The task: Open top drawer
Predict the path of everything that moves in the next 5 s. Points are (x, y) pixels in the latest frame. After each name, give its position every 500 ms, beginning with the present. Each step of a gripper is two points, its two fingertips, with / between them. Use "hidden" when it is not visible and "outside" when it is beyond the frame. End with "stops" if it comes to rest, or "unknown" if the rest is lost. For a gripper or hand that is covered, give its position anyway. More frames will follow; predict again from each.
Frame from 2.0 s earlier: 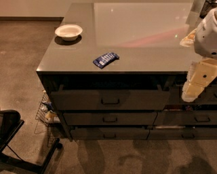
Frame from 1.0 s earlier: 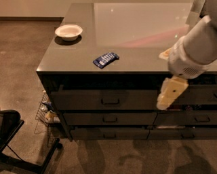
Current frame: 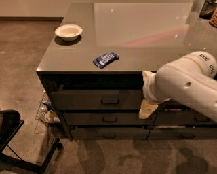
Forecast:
robot gripper: (144, 72)/(142, 117) (143, 74)/(141, 117) (139, 77)/(138, 119) (132, 81)/(134, 121) (132, 84)/(135, 121) (134, 87)/(136, 120) (134, 90)/(135, 115) (135, 91)/(136, 110) (137, 96)/(138, 111) (141, 104)/(142, 115) (141, 100)/(141, 116)

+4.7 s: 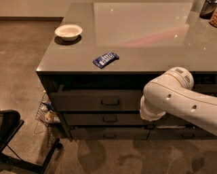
robot gripper: (143, 107)/(143, 117) (140, 96)/(141, 116) (138, 85)/(138, 115) (136, 78)/(137, 115) (134, 80)/(134, 116) (131, 84)/(131, 115) (128, 89)/(129, 110) (126, 92)/(127, 105) stops

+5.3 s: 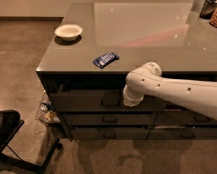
gray drawer with metal handle: (110, 99) (110, 99) (110, 99) (110, 99) (110, 99) (110, 99) (111, 100) (111, 103) stops
robot gripper: (126, 94)/(127, 105) (126, 94)/(127, 105) (126, 94)/(127, 105) (126, 90)/(127, 113) (125, 87)/(127, 121) (127, 88)/(129, 121) (131, 94)/(132, 121) (133, 102)/(134, 117) (133, 103)/(134, 115) (134, 104)/(135, 114) (134, 104)/(135, 113)

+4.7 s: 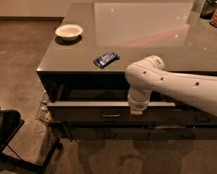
gray drawer with metal handle: (111, 104) (111, 104) (111, 104) (111, 104) (111, 104) (111, 104) (111, 104) (111, 105) (111, 109) (111, 112) (111, 113)
robot gripper: (134, 104)/(135, 113) (134, 104)/(135, 113) (134, 104)/(135, 113) (134, 102)/(136, 116) (135, 98)/(136, 126) (135, 94)/(137, 133) (134, 98)/(135, 132) (134, 105)/(134, 128) (135, 112)/(135, 127) (135, 118)/(136, 130) (135, 120)/(136, 130)

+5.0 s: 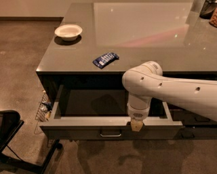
gray drawer with metal handle: (111, 113) (111, 115) (111, 117) (111, 118) (111, 120) stops
robot gripper: (135, 120)/(136, 130) (135, 124)/(136, 134) (135, 128)/(136, 137) (135, 129)/(136, 137) (136, 138)/(137, 146) (139, 159)/(140, 167) (148, 155)/(150, 161) (158, 136)/(160, 141) (159, 113)/(163, 117) (157, 113)/(160, 116) (153, 120)/(155, 123)

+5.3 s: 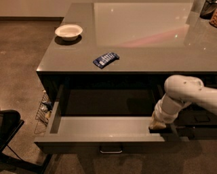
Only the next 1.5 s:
gray drawer with metal handle: (111, 121) (112, 123) (112, 126) (112, 126)
robot gripper: (151, 126)/(153, 129) (149, 132)/(152, 135) (149, 135)/(152, 138) (149, 128)/(152, 142)

